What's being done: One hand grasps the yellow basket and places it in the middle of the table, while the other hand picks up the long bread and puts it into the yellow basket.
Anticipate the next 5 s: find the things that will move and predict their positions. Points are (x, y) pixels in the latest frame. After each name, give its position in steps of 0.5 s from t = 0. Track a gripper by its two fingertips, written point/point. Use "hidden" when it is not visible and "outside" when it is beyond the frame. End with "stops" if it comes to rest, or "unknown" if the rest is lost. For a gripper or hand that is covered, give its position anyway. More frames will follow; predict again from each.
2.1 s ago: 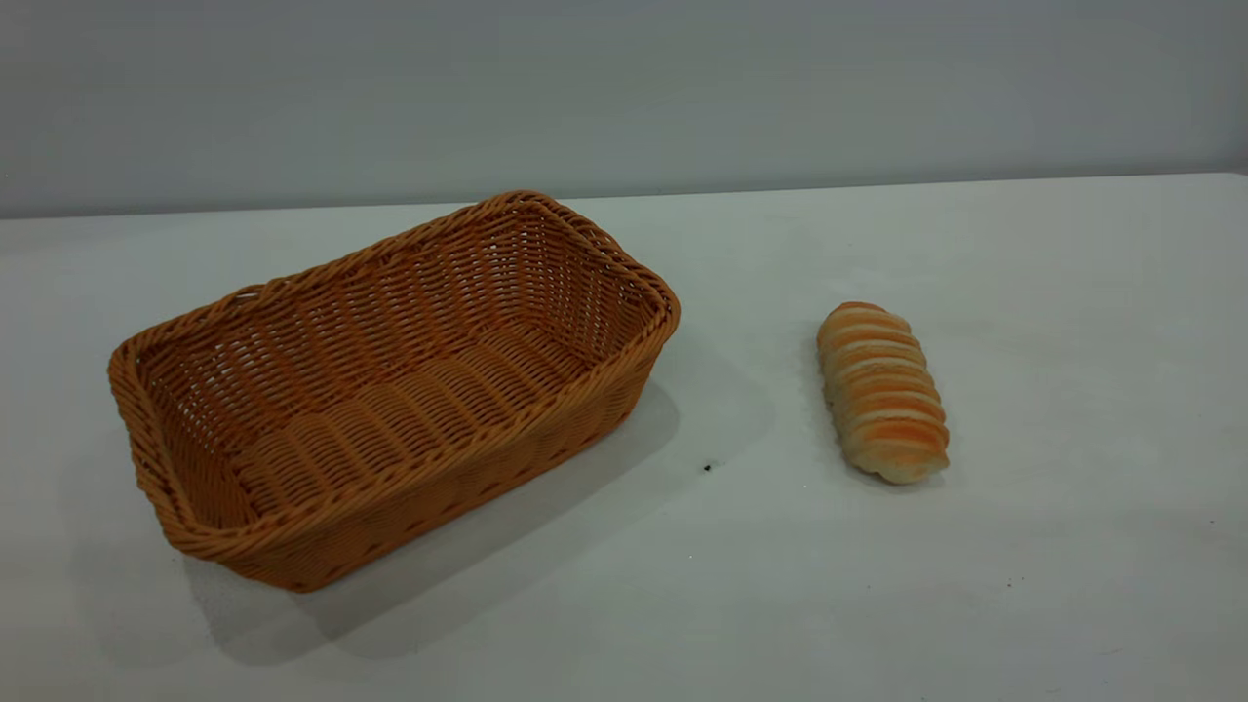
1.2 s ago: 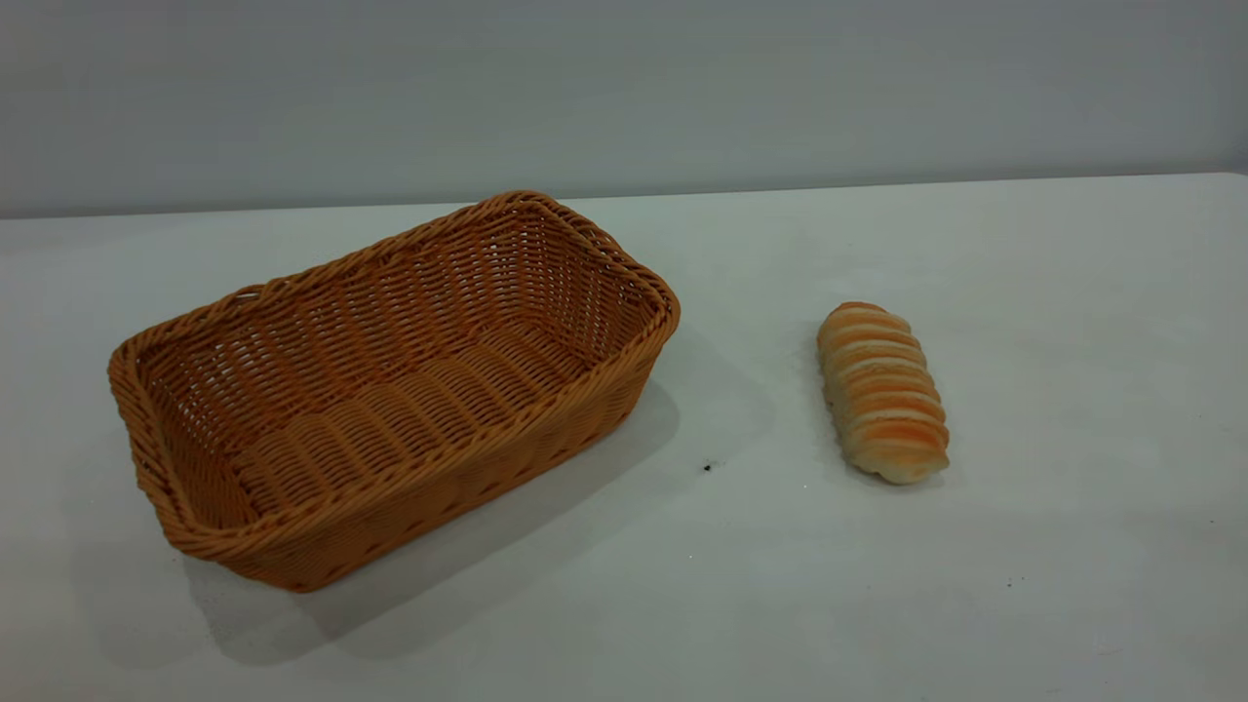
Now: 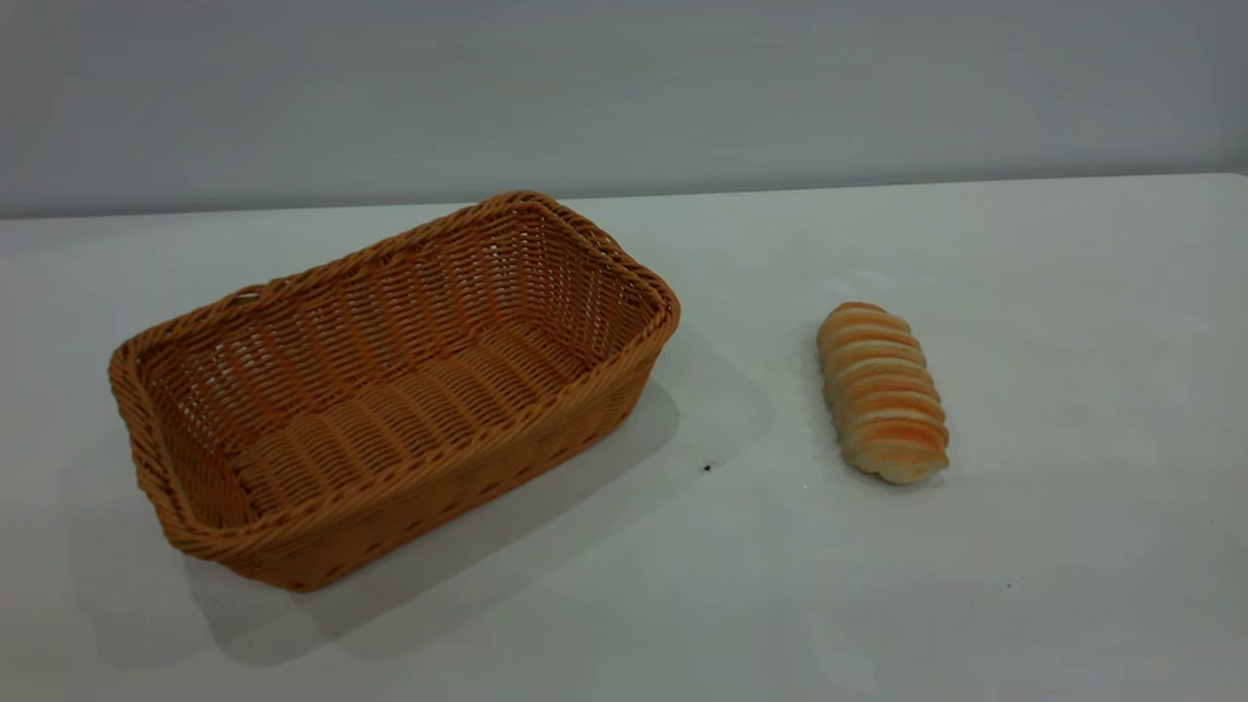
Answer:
yellow-brown wicker basket: (396, 390) (396, 390) (396, 390) (396, 390) (396, 390) (400, 389) (423, 398) (461, 413) (474, 415) stops
robot's left gripper: outside outside outside outside/(69, 381) (67, 423)/(161, 379) (155, 501)/(242, 460) (208, 482)/(225, 475) (256, 434)/(271, 433) (267, 431)/(297, 427) (160, 351)/(228, 352) (46, 143)/(127, 140)
robot's right gripper: outside outside outside outside outside outside outside outside outside outside (1114, 93)/(1171, 94)

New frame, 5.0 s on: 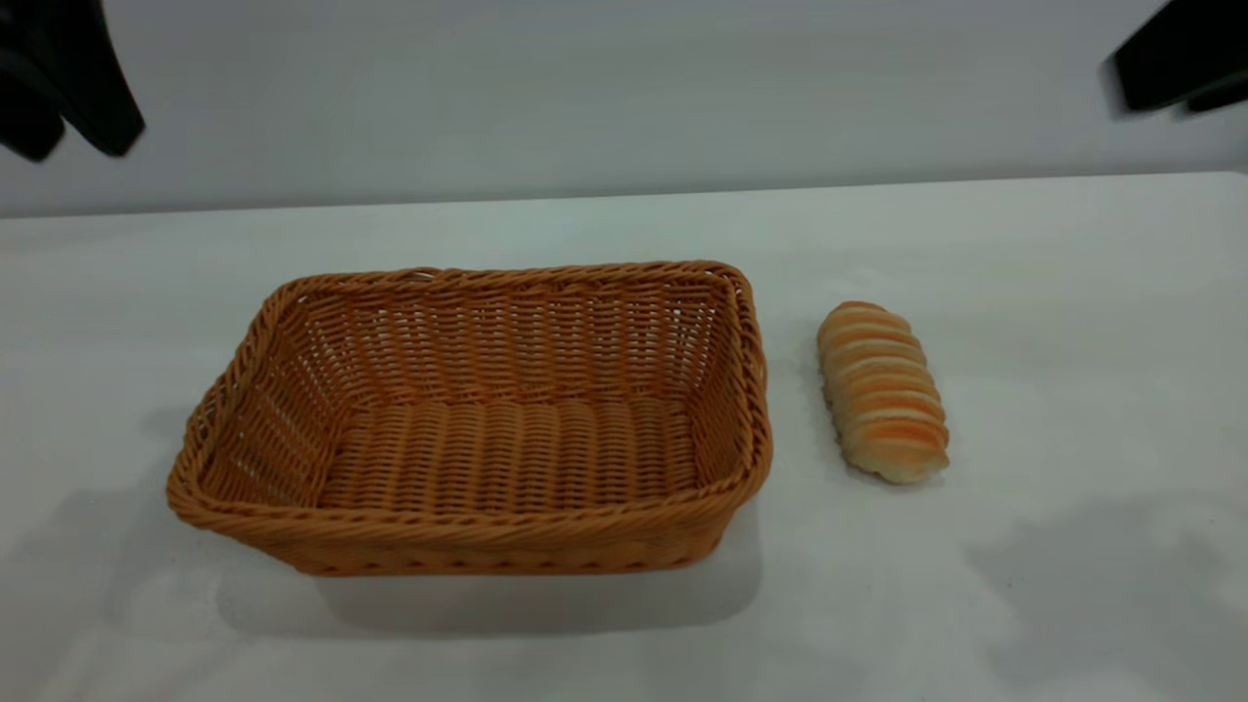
long ridged bread: (883, 392) (883, 392) (878, 392) (861, 334) (781, 137) (595, 301) (613, 423) stops
robot's left gripper: (46, 143)/(127, 140) (24, 98)/(108, 87) (39, 105)/(124, 88) (38, 109)/(122, 92) (38, 109)/(122, 92) (39, 106)/(123, 89) outside outside outside outside outside
robot's right gripper: (1114, 93)/(1171, 94) (923, 279)/(970, 276) (884, 370)/(926, 368) (875, 355)/(878, 355) (802, 117)/(804, 117) (564, 215)/(594, 212) (797, 177)/(846, 173) outside outside outside outside

